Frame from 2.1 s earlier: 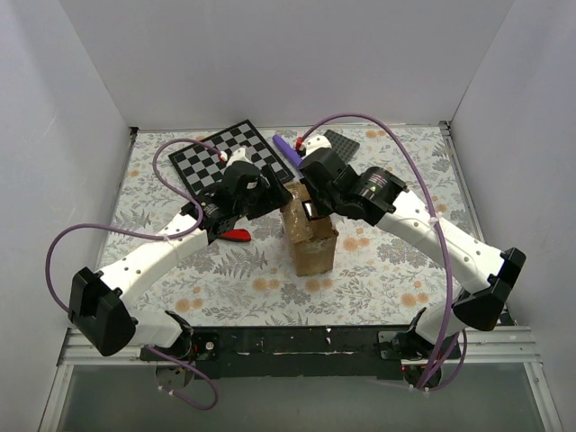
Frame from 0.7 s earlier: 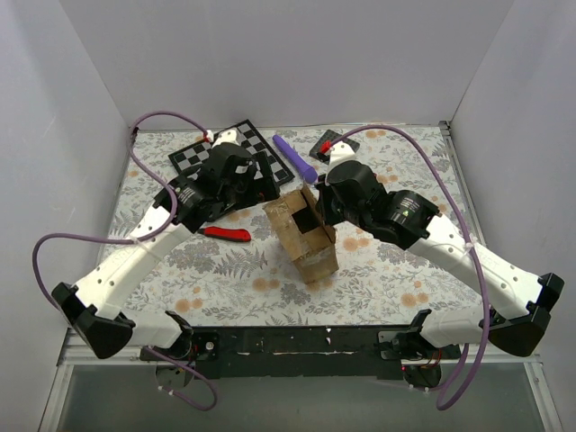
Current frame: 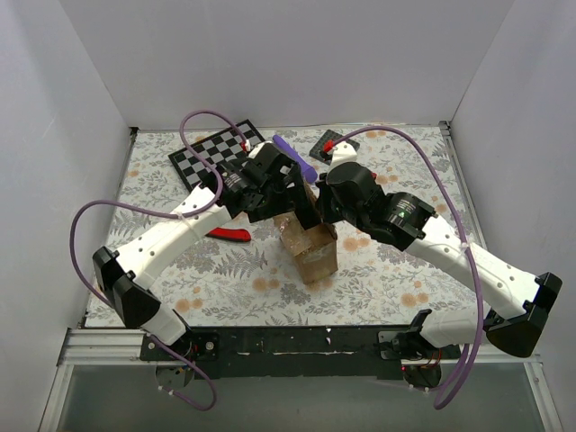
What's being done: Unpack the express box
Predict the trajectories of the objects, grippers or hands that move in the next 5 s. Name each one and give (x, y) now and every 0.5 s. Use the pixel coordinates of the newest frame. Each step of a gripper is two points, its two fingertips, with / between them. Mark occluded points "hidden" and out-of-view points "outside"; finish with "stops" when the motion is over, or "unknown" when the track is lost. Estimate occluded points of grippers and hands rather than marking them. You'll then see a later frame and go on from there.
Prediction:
brown cardboard box: (307, 234) (306, 234) (303, 235) (303, 235) (311, 237) (315, 239) (319, 237) (324, 237) stops
red and white carton: hidden hidden hidden (296, 236) (309, 232) (317, 231) (320, 231) hidden hidden hidden hidden
robot's left gripper: (270, 215)/(306, 204) (266, 217)/(290, 213) (270, 214)/(272, 213) (266, 221)/(267, 220) (279, 217)/(280, 216) (282, 216)/(283, 215) (280, 221)/(281, 220) (278, 230)/(281, 228) (277, 236)/(281, 234) (277, 238)/(281, 237) (267, 230)/(281, 224)
robot's right gripper: (317, 203)/(317, 203) (317, 202)/(317, 202) (316, 203)/(316, 203) (321, 207)/(321, 207) (318, 212)/(332, 207) (305, 202)/(305, 202) (335, 210)/(335, 209) (330, 219)/(338, 217) (324, 218)/(338, 212) (319, 221)/(333, 215) (320, 214)/(329, 210)

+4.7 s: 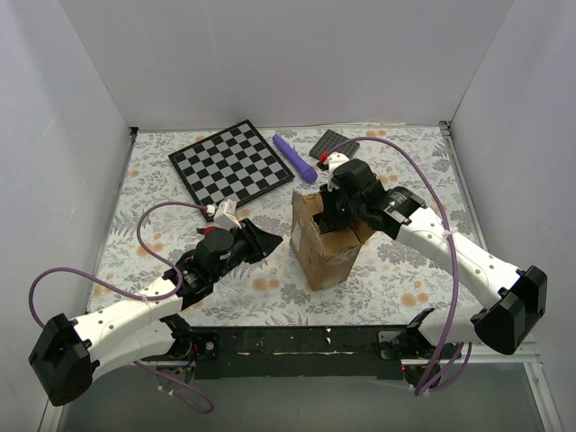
robot's left gripper: (277, 239)/(281, 237) (255, 200)/(273, 193) (296, 179)/(324, 171) (283, 208)/(302, 205) (283, 217)/(294, 214) (282, 226)/(284, 225) (279, 244)/(280, 244) (261, 226)/(284, 215) (269, 214)/(296, 189) (273, 232)/(302, 209) (283, 238)/(296, 229)

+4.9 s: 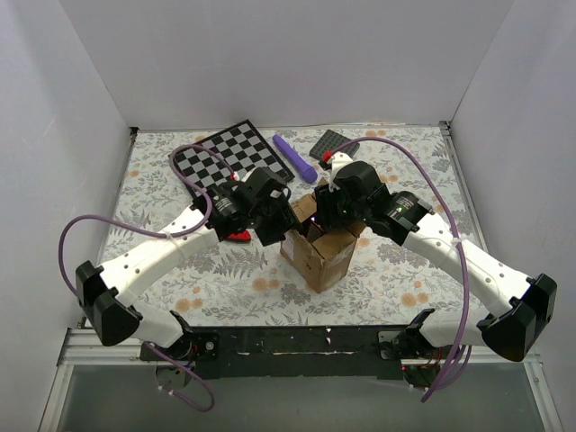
red and white carton: (315, 231) (315, 231) (316, 231) (316, 231) (316, 230) (318, 229) (320, 228) (322, 227) (325, 225) (324, 226) hidden
robot's left gripper: (285, 236)/(300, 226) (281, 238)/(285, 235) (290, 231)/(291, 230) (290, 233)/(292, 232) (291, 233)/(292, 232) (291, 233)/(292, 232) (291, 233)/(292, 232) (293, 233)/(294, 232) (296, 229)/(297, 228) stops
robot's right gripper: (316, 218)/(328, 213) (313, 218)/(325, 213) (317, 217)/(321, 215) (315, 216)/(317, 215) (308, 209)/(318, 205) (290, 192)/(302, 187) (283, 192)/(291, 188) (288, 188)/(303, 181) (316, 183)/(327, 178) (316, 216)/(325, 210) (318, 230)/(325, 224)

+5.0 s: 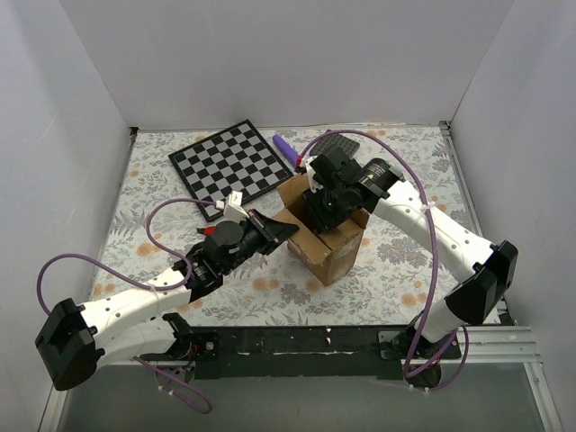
brown cardboard box: (322, 230) (321, 229) (317, 227) (318, 225) (320, 225) (320, 225) (320, 225) (320, 225) (318, 220) (314, 220) (312, 221)
shiny blue carton: hidden hidden (333, 239) (332, 238) (332, 238) (332, 238) (334, 239) (332, 239) (361, 191) (388, 182) hidden
red and white carton: hidden (324, 226) (326, 222) (323, 220) (323, 221) hidden hidden (320, 220) (312, 216) (308, 217) (308, 218)
robot's right gripper: (318, 230)/(325, 225) (326, 228)/(334, 223) (348, 259)/(355, 255) (347, 247)/(358, 241) (327, 213)/(340, 206) (317, 222)/(333, 212) (323, 239)/(344, 225) (330, 235)/(333, 232) (358, 186)/(362, 185) (413, 173)/(419, 173) (400, 211)/(404, 211)

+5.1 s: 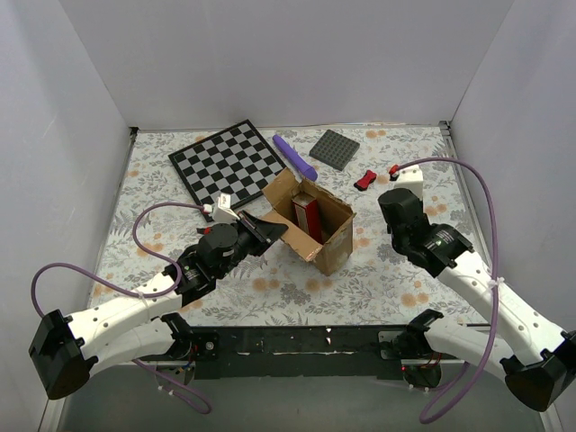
red and white carton: (308, 218) (308, 218) (311, 218) (315, 218) (317, 218) (317, 219) (316, 219) (317, 219) (319, 219) (321, 216) (328, 198)
robot's left gripper: (283, 227)/(284, 226) (282, 228)/(284, 226) (288, 225)/(290, 223) (294, 223)/(296, 222) stops
robot's right gripper: (398, 213)/(407, 212) (383, 200)/(403, 199) (325, 172)/(344, 164) (304, 203)/(321, 191) (305, 206)/(320, 195) (305, 210)/(318, 199) (313, 212)/(317, 209) (313, 215)/(330, 203) (319, 220)/(334, 210) (324, 214)/(324, 214) (325, 194)/(325, 194)

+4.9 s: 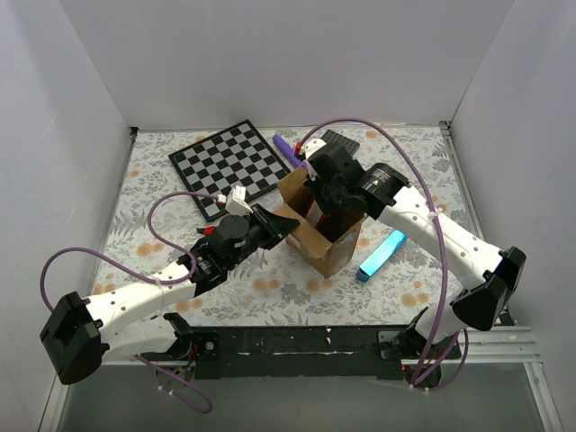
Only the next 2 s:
shiny blue carton: (383, 254) (383, 254) (383, 254) (384, 261) (397, 275)
red and white carton: (320, 210) (350, 167) (375, 180) (376, 216) (372, 237)
robot's left gripper: (295, 223)/(296, 222) (296, 222)/(297, 221) (294, 223)/(296, 221) (288, 226)/(290, 225) (278, 234)/(294, 224)
robot's right gripper: (323, 203)/(323, 203) (367, 156)/(367, 156) (407, 162)/(407, 162) (385, 201)/(388, 200) (367, 196)/(389, 193)

